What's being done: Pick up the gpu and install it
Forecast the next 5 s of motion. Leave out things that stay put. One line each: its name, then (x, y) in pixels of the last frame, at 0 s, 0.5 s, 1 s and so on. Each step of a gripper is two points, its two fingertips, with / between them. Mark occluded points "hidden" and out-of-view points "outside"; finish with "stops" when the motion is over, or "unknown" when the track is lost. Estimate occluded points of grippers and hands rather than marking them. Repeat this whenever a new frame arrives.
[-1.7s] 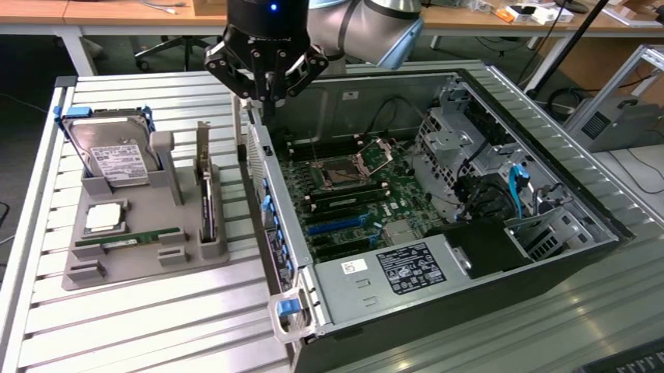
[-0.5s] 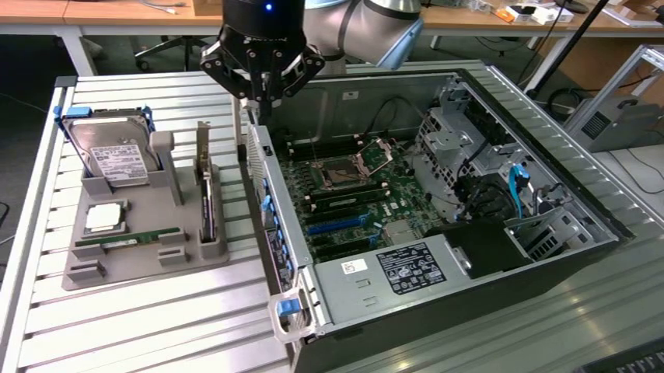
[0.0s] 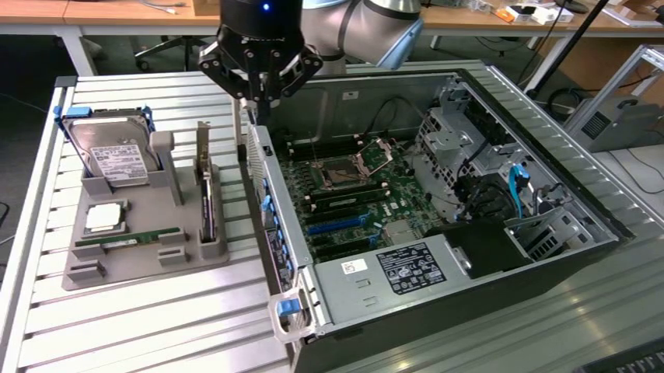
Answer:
gripper: (263, 119)/(262, 119) (261, 119)/(261, 119) (259, 120)/(259, 120) (258, 120)/(257, 120) (256, 120)/(256, 120) (254, 120)/(254, 120) (253, 120)/(252, 120) (251, 120)/(251, 120) (248, 121)/(248, 121) stops

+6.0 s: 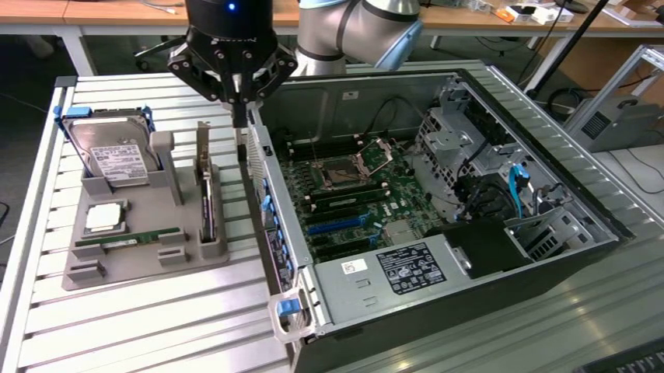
gripper: (240, 121)/(240, 122) (238, 122)/(238, 122) (236, 122)/(236, 122) (234, 122)/(234, 122) (232, 122)/(232, 122) (230, 123)/(229, 123) (227, 123)/(227, 123) (225, 123)/(224, 123) (223, 123)/(223, 123) stops

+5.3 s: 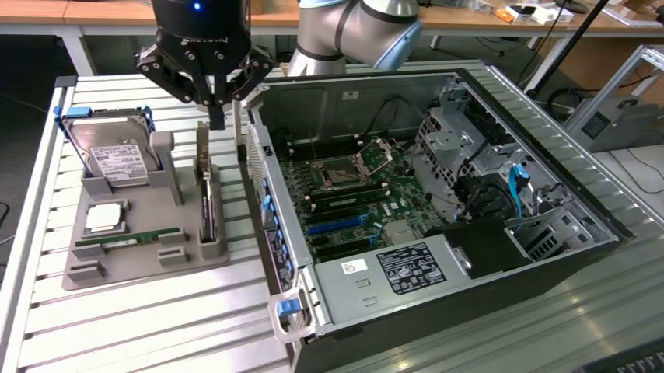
gripper: (217, 124)/(217, 124) (209, 125)/(209, 125) (198, 126)/(197, 126) (194, 126)/(193, 126) (192, 126)/(191, 126) (189, 127)/(189, 127) (187, 127)/(186, 127) (184, 127)/(184, 127) stops

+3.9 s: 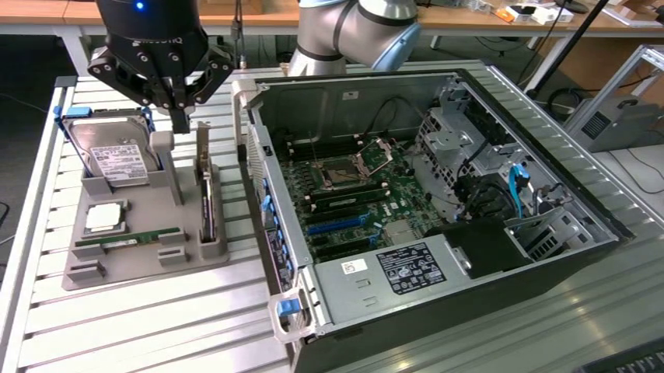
gripper: (182, 127)/(181, 127) (181, 127)/(180, 127) (181, 127)/(180, 128) (181, 127)/(180, 127) (191, 127)/(170, 128) (195, 126)/(165, 128) stops

